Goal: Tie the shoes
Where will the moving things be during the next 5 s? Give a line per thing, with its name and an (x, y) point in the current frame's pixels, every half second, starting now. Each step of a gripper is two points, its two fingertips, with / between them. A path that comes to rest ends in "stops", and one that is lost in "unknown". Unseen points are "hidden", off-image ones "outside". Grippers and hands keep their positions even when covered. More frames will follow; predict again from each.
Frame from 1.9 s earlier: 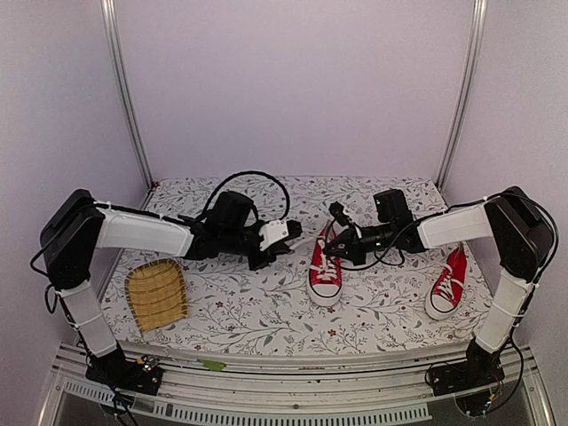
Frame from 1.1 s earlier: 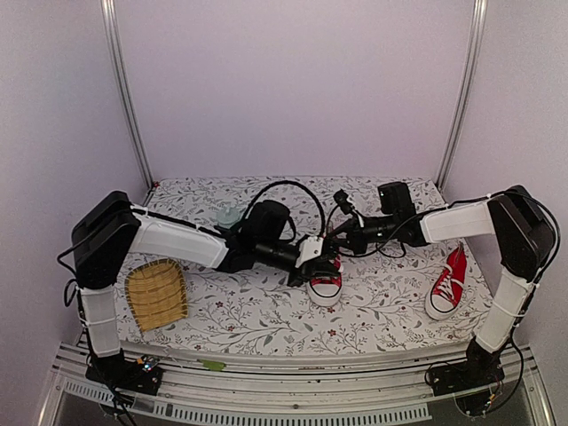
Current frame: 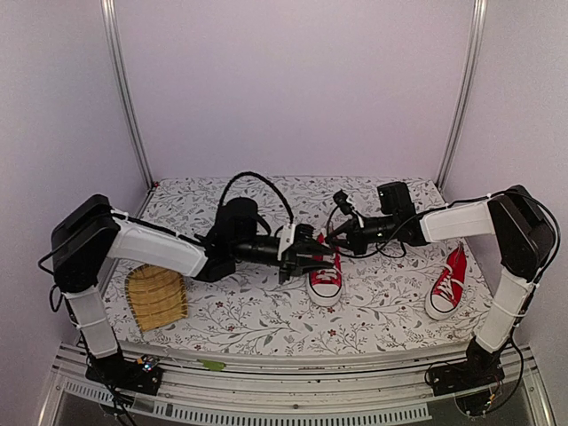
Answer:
robot's left gripper: (332, 253)/(331, 264) (316, 233)/(316, 253) (319, 243)/(319, 243) (314, 247)/(314, 247) (313, 247)/(313, 248) (313, 248)/(313, 248) (313, 249)/(313, 249) (311, 252)/(311, 252) (317, 241)/(315, 266) (320, 242)/(320, 261) (323, 237)/(324, 257)
robot's right gripper: (326, 240)/(326, 240) (322, 245)/(322, 245) (318, 246)/(318, 246) (326, 249)/(328, 245) (327, 258)/(332, 253) (332, 243)/(337, 238) (328, 253)/(331, 251) stops

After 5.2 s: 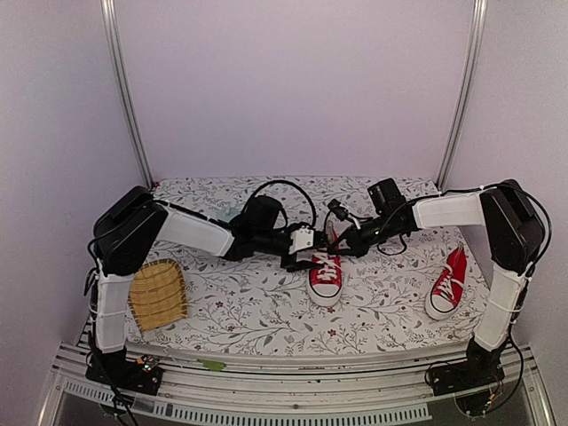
robot's left gripper: (323, 241)/(322, 267) (326, 241)/(326, 257) (325, 244)/(326, 251) (326, 246)/(326, 246) (325, 245)/(325, 245) (324, 246)/(324, 247) (323, 248)/(323, 248) (323, 247)/(323, 247) (323, 247)/(323, 247) (321, 253)/(321, 254) (321, 251)/(321, 251)
robot's right gripper: (328, 252)/(328, 252) (328, 251)/(328, 251) (328, 248)/(328, 248) (329, 249)/(331, 246) (330, 239)/(331, 239) (327, 247)/(328, 247) (328, 251)/(328, 250) (329, 259)/(330, 257) (332, 258)/(334, 253) (325, 256)/(328, 248) (325, 256)/(326, 255)

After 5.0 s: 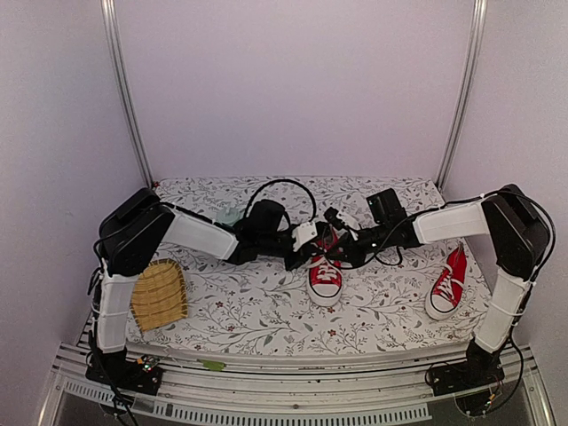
robot's right gripper: (326, 256)/(326, 255) (328, 254)/(328, 254) (328, 253)/(328, 253) (328, 252)/(329, 251) (330, 249)/(331, 247) stops

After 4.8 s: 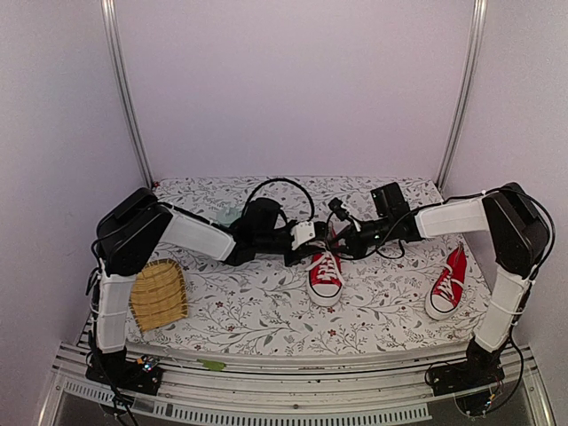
robot's left gripper: (321, 241)/(323, 249) (321, 241)/(323, 249) (320, 242)/(322, 254) (316, 243)/(318, 251) (316, 242)/(318, 251) (312, 236)/(315, 257) (298, 243)/(299, 255) (298, 281)/(298, 289) (301, 266)/(302, 277) (302, 271)/(303, 271) (297, 275)/(297, 275)
robot's right gripper: (327, 247)/(328, 247) (330, 244)/(331, 244) (330, 248)/(332, 245) (324, 250)/(326, 246) (324, 247)/(324, 247) (325, 243)/(327, 241) (328, 247)/(332, 242) (326, 253)/(330, 247) (327, 255)/(331, 249) (325, 255)/(329, 250) (316, 250)/(321, 245)

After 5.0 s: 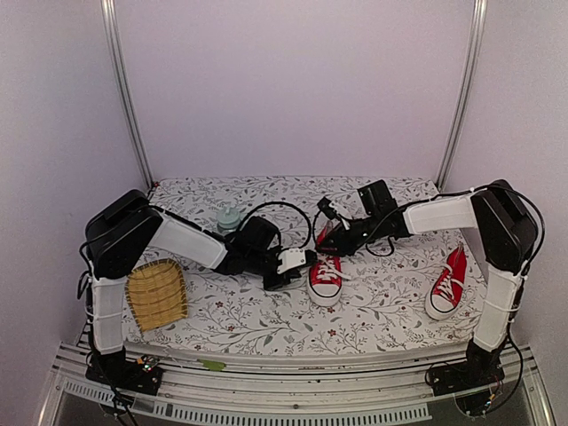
robot's left gripper: (297, 275)/(297, 275) (297, 275)/(297, 275) (296, 274)/(296, 275) (295, 275)/(295, 276) (295, 275)/(295, 278) (290, 259)/(291, 270) (299, 258)/(299, 272) (302, 261)/(302, 269) (307, 262)/(307, 264) (309, 256)/(309, 256) (311, 258)/(311, 258)
robot's right gripper: (317, 250)/(321, 244) (312, 249)/(315, 245) (314, 250)/(314, 250) (316, 244)/(316, 244) (319, 245)/(319, 245) (319, 236)/(322, 232) (324, 246)/(327, 242) (325, 248)/(328, 244) (325, 246)/(328, 241) (323, 244)/(327, 240) (319, 247)/(321, 244)

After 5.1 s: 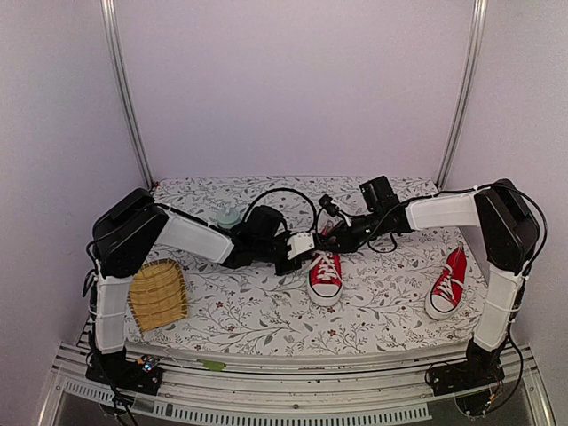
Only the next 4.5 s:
robot's left gripper: (311, 257)/(311, 257) (310, 257)/(310, 257) (311, 248)/(311, 255) (309, 244)/(310, 260) (308, 245)/(309, 256) (309, 252)/(309, 252) (310, 255)/(310, 255) stops
robot's right gripper: (319, 247)/(321, 244) (320, 248)/(320, 248) (323, 242)/(324, 242) (327, 245)/(328, 244) (334, 256)/(339, 250) (328, 270)/(333, 264) (331, 262)/(331, 262) (332, 264)/(332, 264) (333, 267)/(336, 263) (327, 255)/(329, 253)

